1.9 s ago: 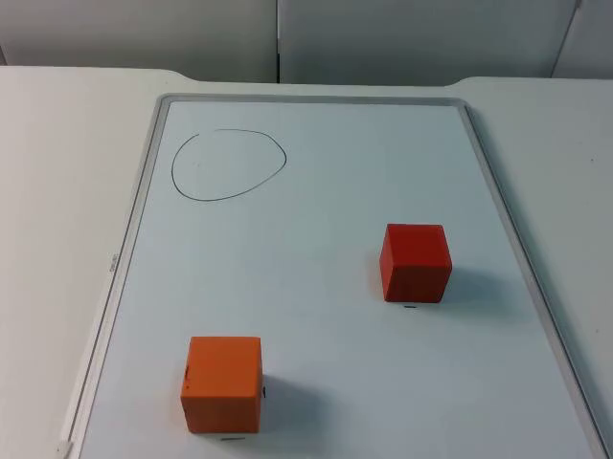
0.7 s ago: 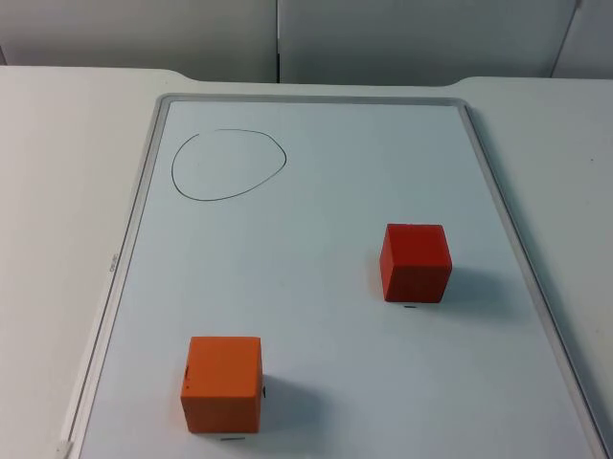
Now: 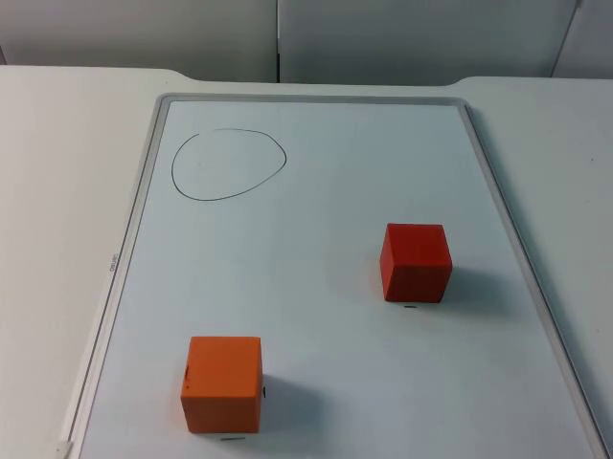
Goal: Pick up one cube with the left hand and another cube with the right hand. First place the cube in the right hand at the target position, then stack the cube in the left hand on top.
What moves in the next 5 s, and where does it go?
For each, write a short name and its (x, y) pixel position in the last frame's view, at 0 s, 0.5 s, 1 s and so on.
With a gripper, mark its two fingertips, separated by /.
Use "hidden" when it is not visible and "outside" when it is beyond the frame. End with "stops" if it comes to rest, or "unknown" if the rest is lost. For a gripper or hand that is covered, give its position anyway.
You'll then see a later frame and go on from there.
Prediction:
robot's right gripper: outside (425, 104)/(525, 114) (382, 186)/(484, 194) (364, 248)/(460, 258) (367, 262)/(459, 271) (388, 269)/(439, 274) (398, 136)/(450, 131) outside outside stops

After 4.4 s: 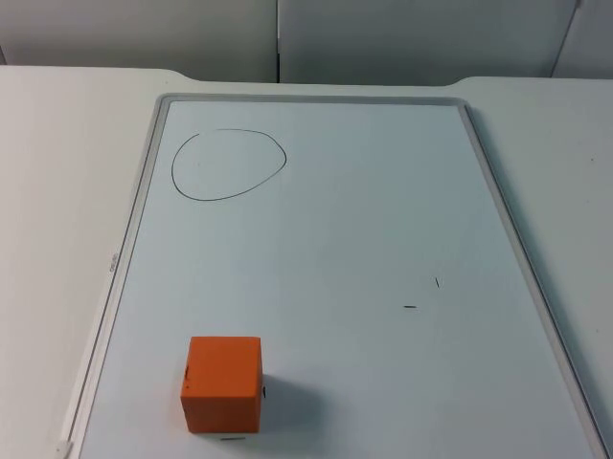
orange cube: (222, 384) (222, 384) (222, 384) (222, 384) (222, 384) (222, 384) (222, 384) (222, 384) (222, 384) (205, 382) (201, 270)
robot's left gripper: outside outside outside outside (104, 243)/(205, 241) (186, 325)/(293, 330) (171, 336)/(277, 346) (167, 360)/(270, 371) (168, 366)/(270, 377) (188, 376)/(245, 382) (194, 268)/(255, 275)

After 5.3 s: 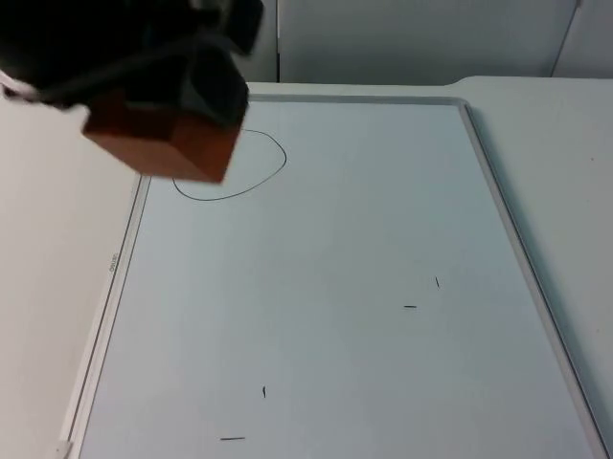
red cube: hidden hidden hidden hidden (236, 40) (234, 83) (233, 126) (232, 145) stops
robot's left gripper: (133, 55)/(206, 53) outside outside stops
robot's right gripper: outside outside outside outside (217, 89)/(253, 77) (212, 137)/(245, 122) (213, 153)/(246, 138) (214, 157)/(246, 142) (214, 157)/(246, 142) (214, 156)/(246, 141) (205, 158)/(247, 139)

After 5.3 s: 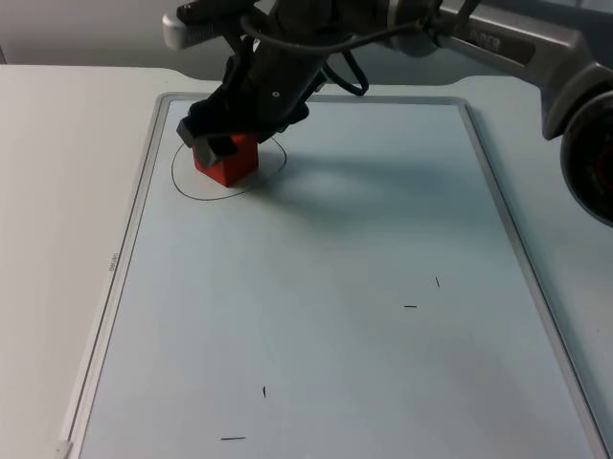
orange cube: hidden hidden hidden (129, 22) (191, 57) (241, 101) (248, 89) (229, 100) (203, 103) (217, 110) (219, 110)
robot's left gripper: outside outside outside outside outside/(251, 20) (247, 95)/(288, 114) (236, 79)/(272, 92) (228, 93)/(261, 109) (209, 93)/(241, 106) (218, 109)/(250, 121) (220, 102)/(252, 114)
robot's right gripper: (205, 158)/(247, 140) outside outside stops

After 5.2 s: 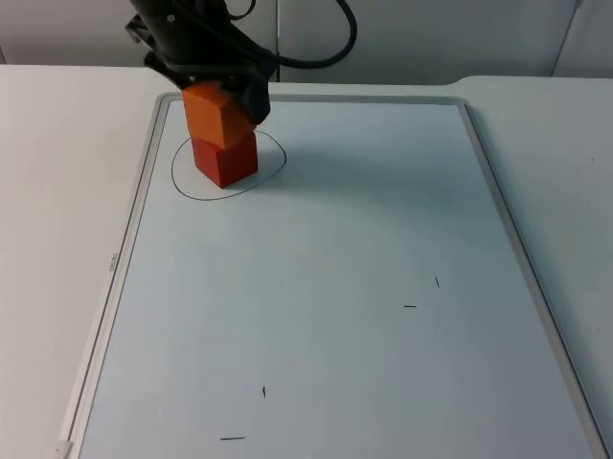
robot's left gripper: (213, 99)/(260, 116) (239, 20)/(291, 30) outside outside stops

